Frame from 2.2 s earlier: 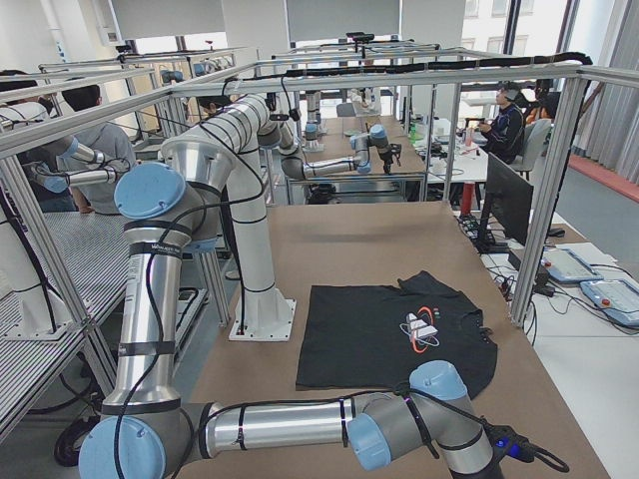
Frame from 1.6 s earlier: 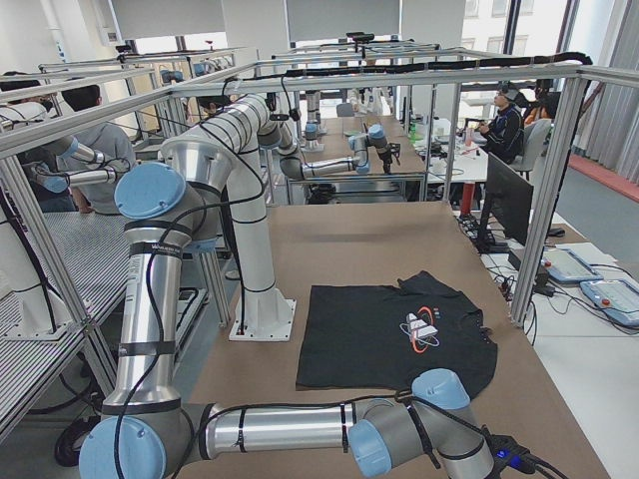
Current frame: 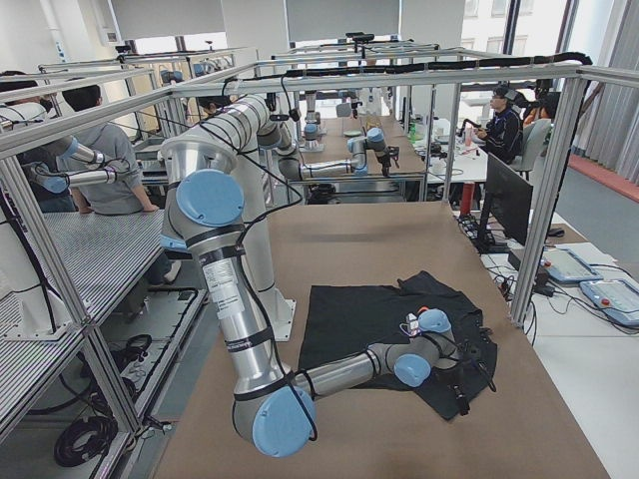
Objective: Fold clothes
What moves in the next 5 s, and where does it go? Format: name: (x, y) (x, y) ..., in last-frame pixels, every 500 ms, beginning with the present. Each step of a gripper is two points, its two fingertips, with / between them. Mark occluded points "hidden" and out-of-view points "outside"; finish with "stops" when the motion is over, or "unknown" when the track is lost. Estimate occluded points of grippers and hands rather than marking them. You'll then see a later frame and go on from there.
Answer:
left gripper: (462, 415)/(467, 411) (457, 421)/(463, 418) (455, 418)/(459, 416) (456, 395)/(459, 394) (452, 373)/(455, 372) (443, 351)/(446, 350) (437, 352)/(440, 350) (432, 353)/(435, 352) (428, 355)/(431, 353) stops
right gripper: (384, 177)/(388, 176) (386, 178)/(390, 177) (387, 179)/(391, 178) (387, 179)/(391, 178) (388, 180)/(392, 179) (388, 182)/(392, 181) (401, 205)/(404, 204) (413, 230)/(416, 228) (421, 248)/(424, 246) (421, 256)/(424, 254) (421, 264)/(424, 262)

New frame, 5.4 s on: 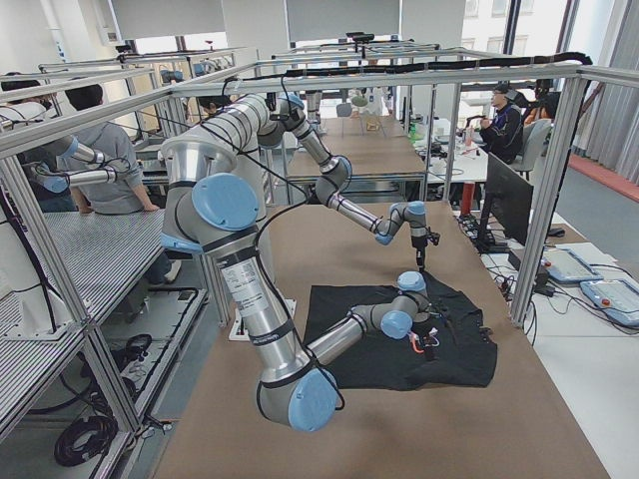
left gripper: (428, 361)/(432, 359) (428, 363)/(432, 361) (428, 364)/(432, 362) (428, 366)/(432, 364) (428, 368)/(432, 366) (428, 370)/(432, 368) (427, 372)/(432, 370) (427, 374)/(432, 372) (401, 378)/(407, 375) (358, 382)/(365, 379) (320, 385)/(329, 381)
right gripper: (420, 270)/(423, 268) (422, 269)/(425, 268) (423, 267)/(426, 267) (425, 270)/(428, 270) (428, 281)/(431, 280) (428, 288)/(431, 287) (428, 293)/(431, 292) (429, 297)/(432, 295) (417, 297)/(420, 295) (396, 295)/(399, 293) (379, 293)/(382, 291)

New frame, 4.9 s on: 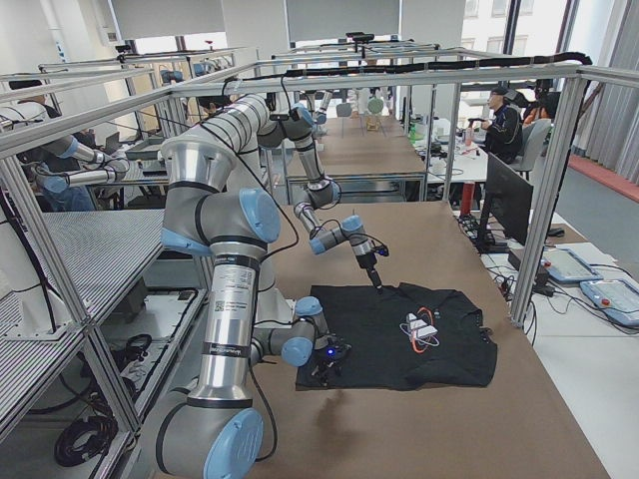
left gripper: (323, 385)/(332, 381) (308, 386)/(317, 381) (295, 386)/(303, 381) (295, 386)/(300, 385) (296, 382)/(299, 381) (296, 376)/(299, 375) (296, 377)/(299, 376) (297, 377)/(300, 376) (297, 377)/(300, 376) (297, 377)/(300, 376) (296, 370)/(299, 369)
right gripper: (379, 293)/(382, 291) (379, 293)/(382, 291) (379, 293)/(382, 291) (379, 293)/(382, 291) (362, 286)/(365, 283) (343, 278)/(346, 275) (325, 282)/(329, 280) (312, 286)/(316, 284) (312, 286)/(315, 284) (312, 286)/(315, 285) (311, 278)/(314, 277)

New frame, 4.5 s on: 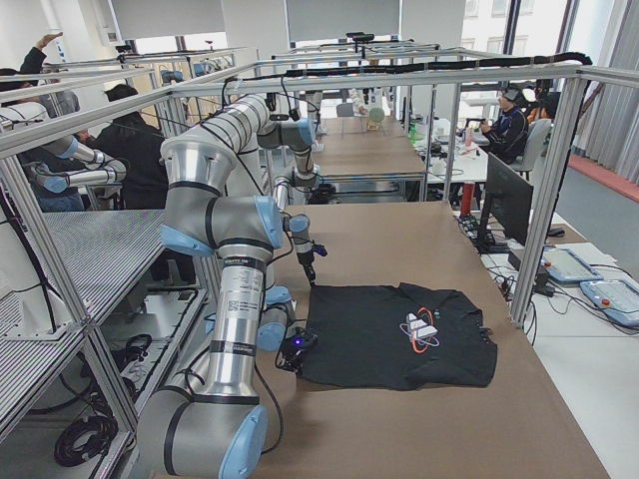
black printed T-shirt: (396, 335) (395, 333) (393, 331) (403, 331) (415, 333) (425, 333) (429, 333) (432, 333) stops
left gripper: (298, 377)/(301, 376) (296, 369)/(299, 368) (295, 361)/(298, 360) (327, 353)/(330, 352) (368, 347)/(371, 346) (408, 345)/(412, 344) (427, 351)/(431, 350) (446, 357)/(450, 356) (464, 362)/(469, 361) (468, 358)/(477, 357) (443, 367)/(451, 366)
right gripper: (312, 286)/(315, 285) (311, 277)/(314, 276) (310, 267)/(313, 267) (336, 262)/(339, 261) (365, 255)/(368, 254) (389, 248)/(392, 247) (402, 253)/(405, 252) (414, 259)/(417, 258) (426, 264)/(430, 263) (433, 266)/(440, 263) (435, 262)/(442, 261)

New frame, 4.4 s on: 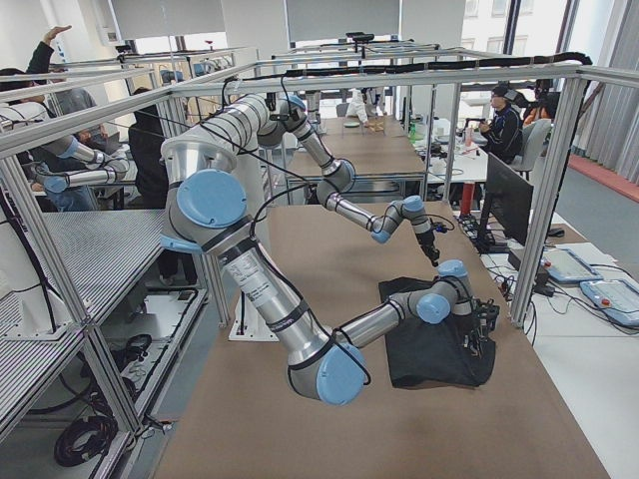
black printed T-shirt: (436, 332) (436, 332) (436, 332) (436, 332) (436, 332) (423, 335) (403, 340) (383, 344) (366, 347) (354, 348) (354, 348)
left gripper: (472, 356)/(480, 355) (447, 365)/(455, 364) (421, 374)/(430, 373) (401, 382)/(410, 381) (391, 385)/(397, 384) (372, 377)/(377, 376) (349, 364)/(354, 363) (327, 351)/(331, 350) (314, 344)/(319, 342) (309, 341)/(317, 339) (316, 341)/(323, 339)
right gripper: (433, 266)/(439, 263) (434, 262)/(442, 262) (436, 258)/(444, 260) (437, 255)/(446, 258) (438, 255)/(448, 258) (438, 255)/(448, 259) (438, 255)/(448, 259) (437, 255)/(447, 259) (430, 258)/(440, 261) (415, 265)/(425, 267) (390, 280)/(399, 283)

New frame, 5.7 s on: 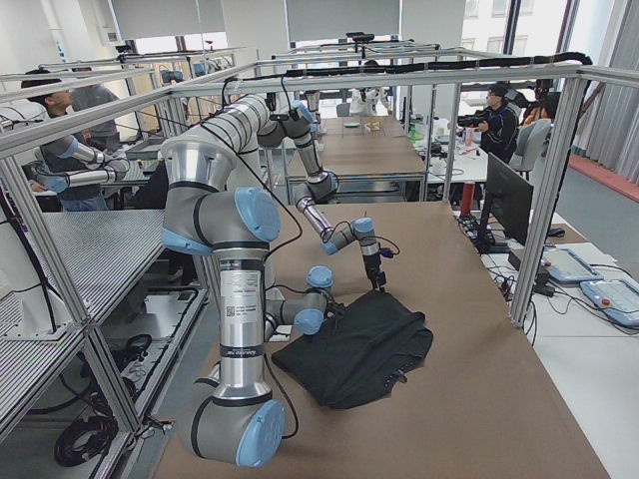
black printed T-shirt: (354, 348) (354, 348) (354, 348) (354, 348) (371, 341) (389, 333) (407, 325) stops
left gripper: (321, 342)/(326, 339) (321, 342)/(326, 340) (322, 342)/(326, 340) (322, 342)/(326, 340) (325, 344)/(329, 342) (328, 346)/(332, 344) (331, 347)/(335, 346) (332, 350)/(338, 348) (338, 343)/(345, 341) (349, 333)/(354, 330) (355, 327)/(359, 324)
right gripper: (374, 290)/(383, 292) (373, 291)/(380, 292) (372, 291)/(377, 292) (371, 291)/(374, 291) (398, 288)/(401, 288) (429, 285)/(432, 284) (459, 281)/(462, 280) (465, 286)/(469, 285) (460, 283)/(466, 283) (453, 278)/(458, 276) (449, 274)/(453, 272)

